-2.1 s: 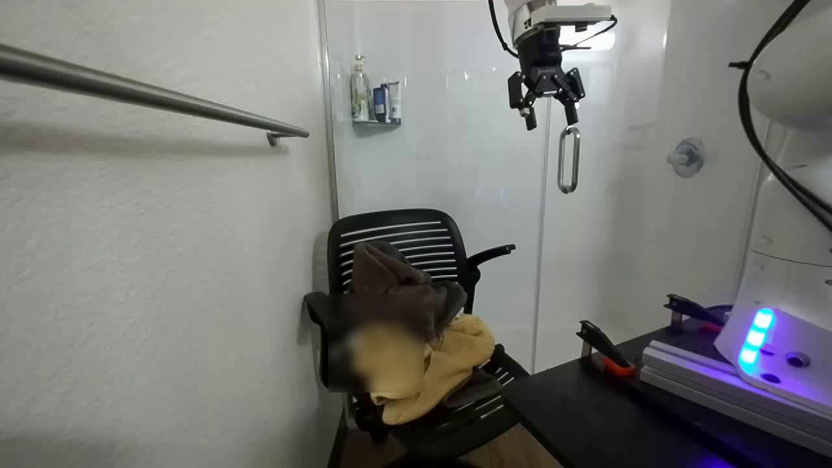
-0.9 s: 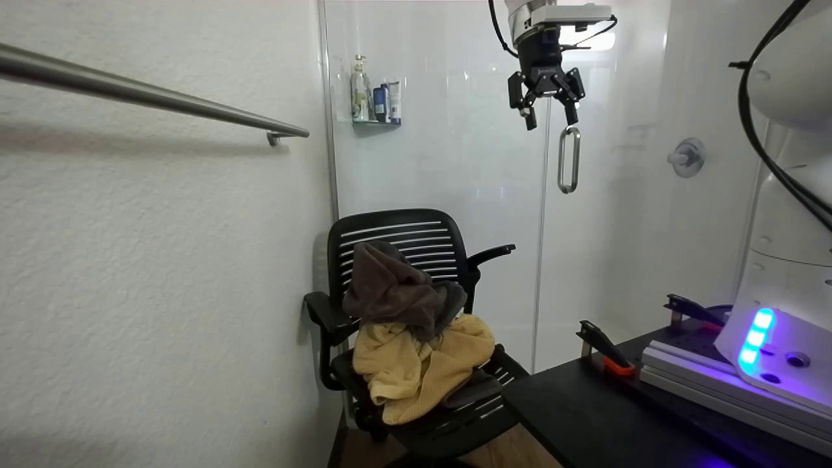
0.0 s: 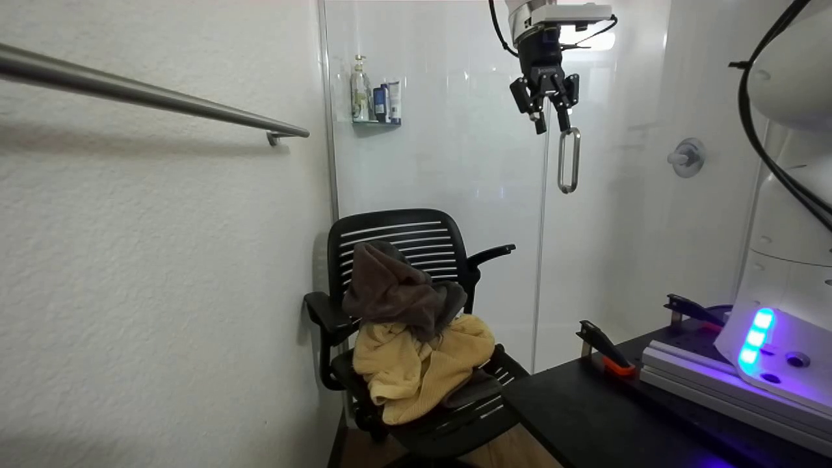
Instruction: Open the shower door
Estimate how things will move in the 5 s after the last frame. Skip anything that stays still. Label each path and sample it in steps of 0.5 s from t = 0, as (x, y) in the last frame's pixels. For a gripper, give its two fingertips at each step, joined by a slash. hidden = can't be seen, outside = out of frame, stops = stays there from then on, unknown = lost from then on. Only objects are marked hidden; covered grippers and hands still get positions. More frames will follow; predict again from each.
gripper: (564, 130)/(543, 132) (555, 132)/(553, 133) (564, 127)/(550, 130) (646, 94)/(608, 103) (669, 95)/(625, 104) (679, 99)/(640, 112) (664, 96)/(628, 108) (651, 92)/(619, 106) (628, 108)/(599, 117) (628, 105)/(598, 116) (601, 122)/(574, 128)

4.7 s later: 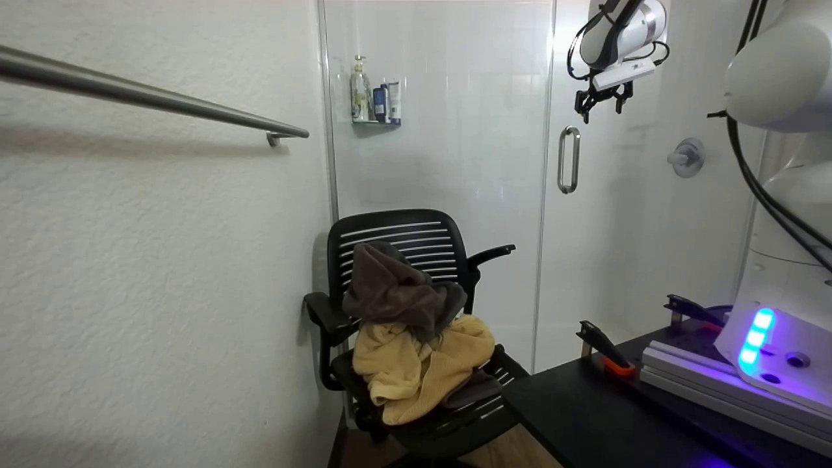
glass shower door: (650, 172) (650, 172) (650, 172) (650, 172) (650, 172) (650, 172) (651, 172) (654, 172) (659, 172) (665, 173) (672, 173)
gripper: (617, 111)/(588, 121) (600, 123)/(574, 129) (598, 127)/(571, 131) (593, 133)/(567, 138) (589, 138)/(570, 142) (578, 141)/(572, 142) (581, 140)/(575, 142) (587, 138)/(580, 141) (604, 133)/(598, 138) (615, 132)/(608, 137) (628, 132)/(622, 137)

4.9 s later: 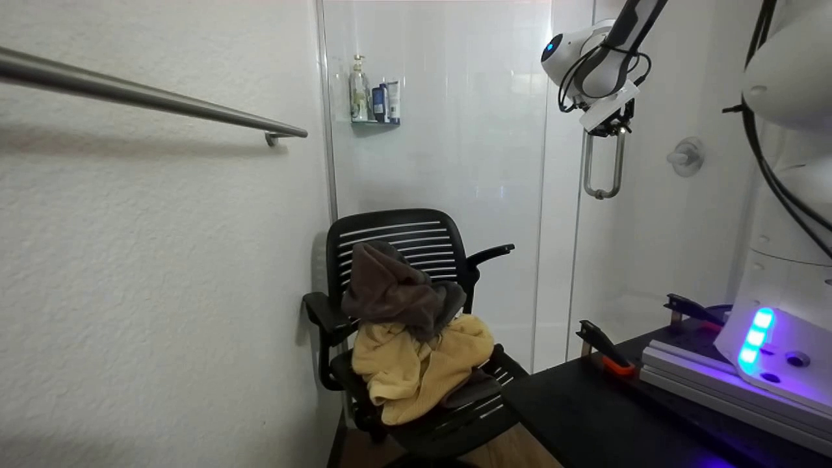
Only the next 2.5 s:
gripper: (626, 132)/(620, 137) (641, 131)/(634, 136) (649, 130)/(642, 136) (651, 130)/(643, 136) (637, 117)/(614, 131) (599, 128)/(572, 139)

